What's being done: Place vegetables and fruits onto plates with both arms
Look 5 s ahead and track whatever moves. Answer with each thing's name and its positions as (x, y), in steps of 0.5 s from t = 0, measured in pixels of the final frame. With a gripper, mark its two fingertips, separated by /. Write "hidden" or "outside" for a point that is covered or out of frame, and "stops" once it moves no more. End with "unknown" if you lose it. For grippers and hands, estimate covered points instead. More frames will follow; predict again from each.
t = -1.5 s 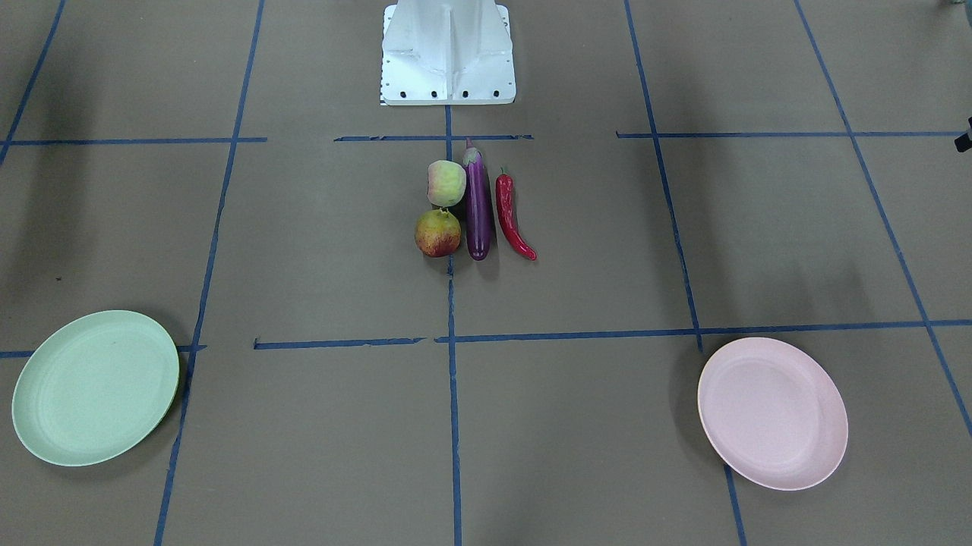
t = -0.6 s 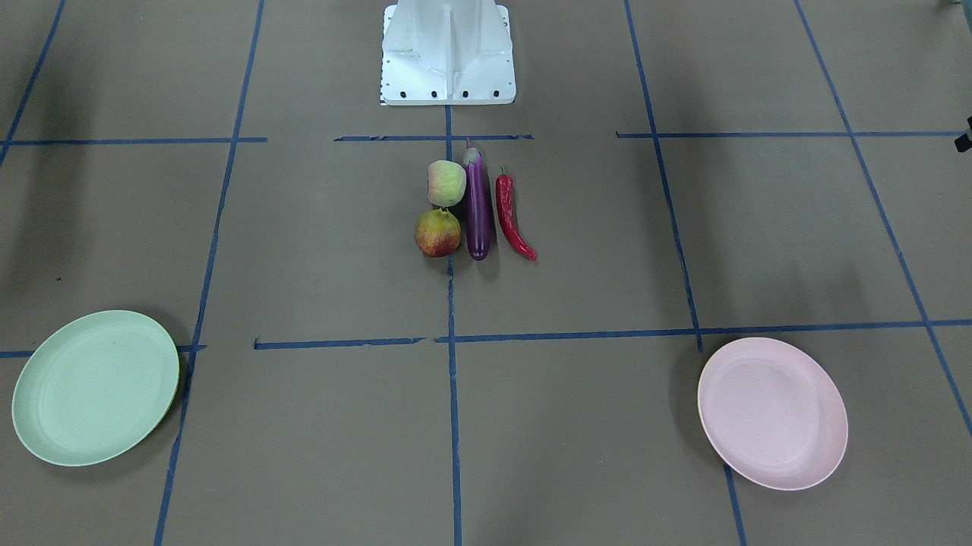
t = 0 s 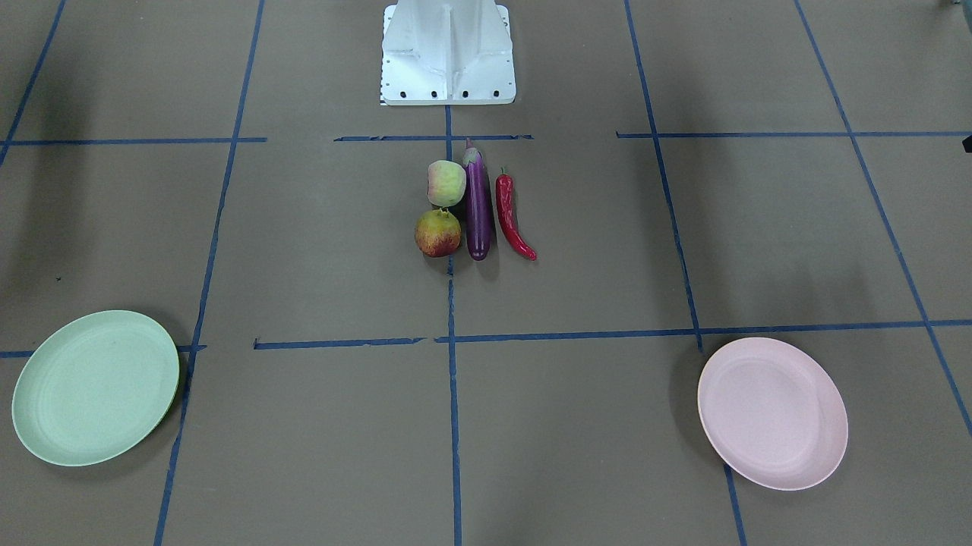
green-pink peach: (447, 184) (447, 184) (447, 184) (447, 184) (447, 184) (447, 185) (443, 182) (430, 175) (401, 177) (308, 211) (208, 258)
purple eggplant: (477, 203) (477, 203) (477, 203) (477, 203) (477, 203) (478, 204) (483, 206) (493, 210) (501, 212) stops
robot's left gripper: outside/(968, 149) outside/(951, 151) outside/(934, 152) outside/(926, 154) (966, 164)/(916, 156) (953, 164)/(906, 154) (953, 164)/(905, 154) (952, 165)/(904, 154) (939, 176)/(891, 161) (841, 202)/(794, 185) (668, 213)/(621, 197)
robot's right gripper: outside outside (64, 186)/(6, 198) (265, 206)/(214, 211) (416, 186)/(366, 183) (457, 189)/(408, 184) (471, 192)/(424, 187) (465, 190)/(432, 187) (423, 175)/(390, 171) (333, 201)/(298, 199) (184, 283)/(143, 285)

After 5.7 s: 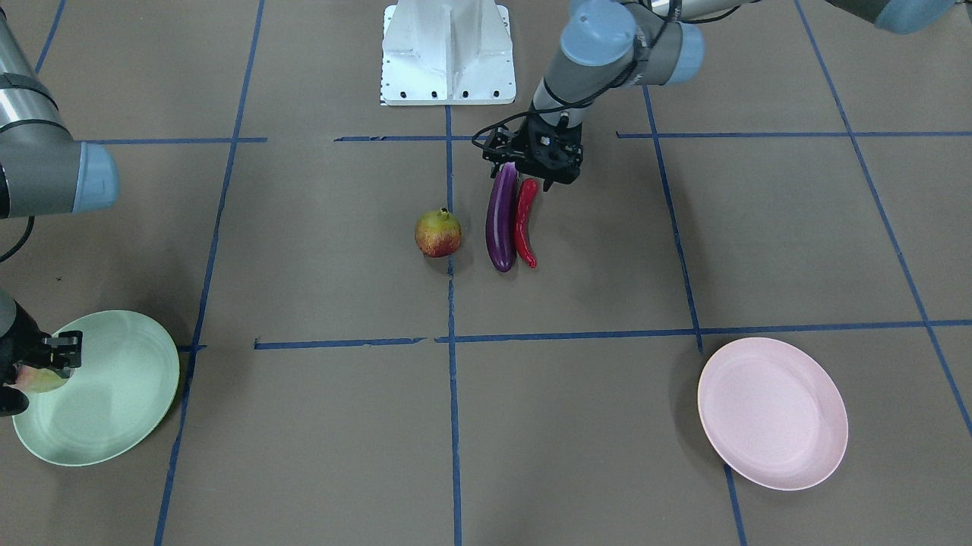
green-pink peach: (39, 373) (59, 383) (75, 389) stops
purple eggplant: (501, 212) (501, 212) (501, 212) (501, 212) (501, 212) (502, 218) (504, 240) (603, 300) (714, 365) (793, 410) (809, 422)
robot's left gripper: (535, 184)/(487, 173) (532, 161)/(485, 153) (526, 150)/(481, 142) (529, 159)/(485, 151) (528, 165)/(490, 158) (521, 171)/(493, 167) (512, 191)/(493, 188) (586, 249)/(564, 249) (701, 318)/(683, 321) (747, 335)/(730, 340) (767, 352)/(751, 356)
robot's right gripper: (65, 374)/(19, 379) (89, 383)/(36, 391) (133, 372)/(60, 386) (184, 344)/(114, 358) (199, 332)/(130, 347) (213, 320)/(147, 335) (239, 288)/(174, 301) (349, 232)/(293, 234) (419, 231)/(371, 216) (445, 237)/(402, 215) (457, 234)/(416, 211)

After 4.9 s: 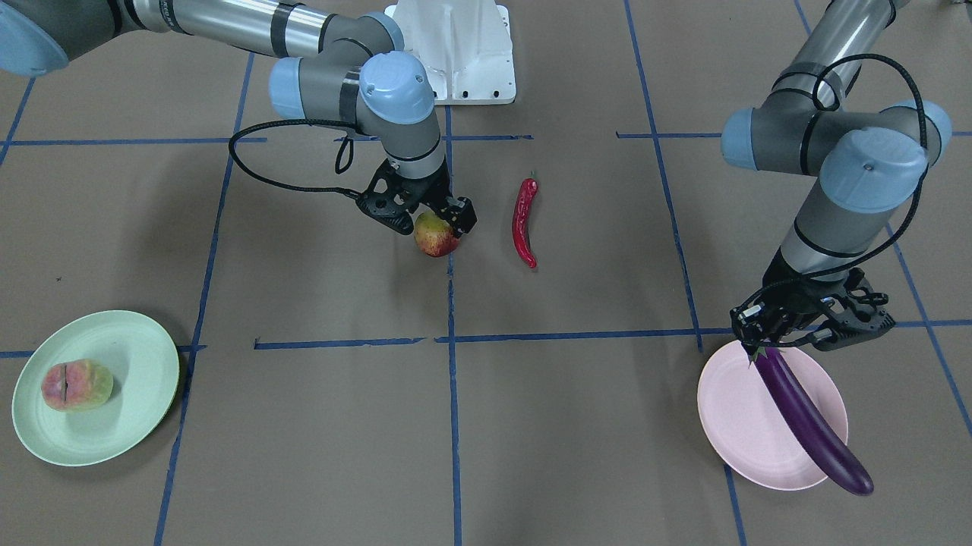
red-green pomegranate: (437, 234) (388, 251) (339, 268) (258, 303) (145, 358) (103, 396) (115, 417) stops
purple eggplant: (811, 420) (804, 427) (796, 435) stops
red chili pepper: (524, 221) (524, 221) (524, 221) (524, 221) (524, 221) (524, 223) (535, 232) (604, 281) (673, 330) (742, 371) (812, 412)
robot's left gripper: (764, 347)/(747, 351) (769, 367)/(753, 371) (754, 361)/(711, 370) (610, 280)/(563, 286) (561, 242)/(514, 245) (541, 206)/(495, 210) (531, 198)/(496, 200) (522, 207)/(508, 207) (644, 293)/(629, 295) (789, 357)/(772, 358) (821, 370)/(785, 372)
robot's right gripper: (456, 236)/(415, 213) (455, 234)/(421, 217) (416, 241)/(379, 225) (259, 303)/(212, 291) (137, 350)/(82, 340) (136, 375)/(66, 364) (140, 371)/(70, 362) (136, 333)/(65, 326) (131, 275)/(63, 270) (130, 243)/(65, 238) (135, 231)/(73, 226)

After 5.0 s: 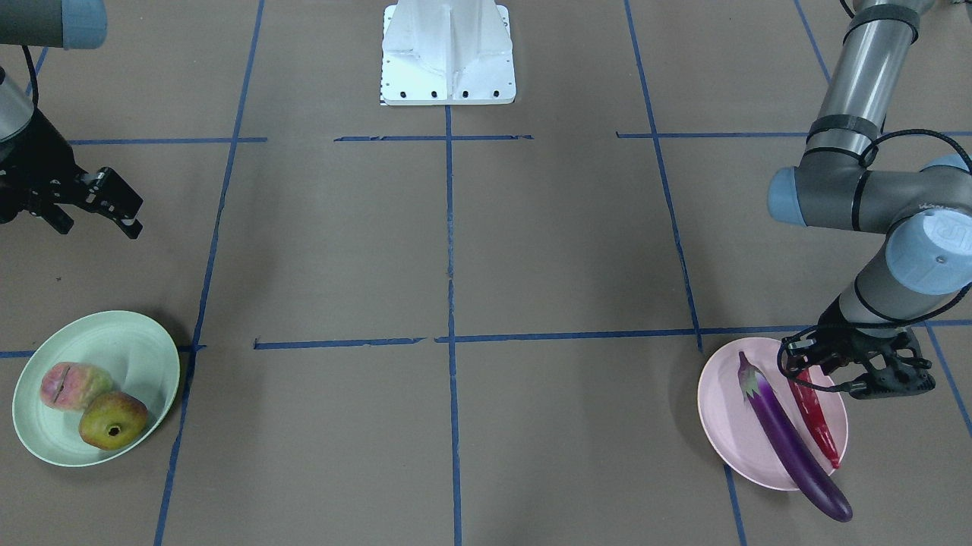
red chili pepper: (812, 413) (795, 402) (788, 397) stops
robot's left gripper: (821, 370)/(785, 372) (874, 315)/(820, 309) (911, 251)/(856, 238) outside/(944, 204) outside/(970, 163) outside outside outside stops
robot's right gripper: (135, 230)/(73, 225) (44, 218)/outside outside outside outside outside outside outside outside stops

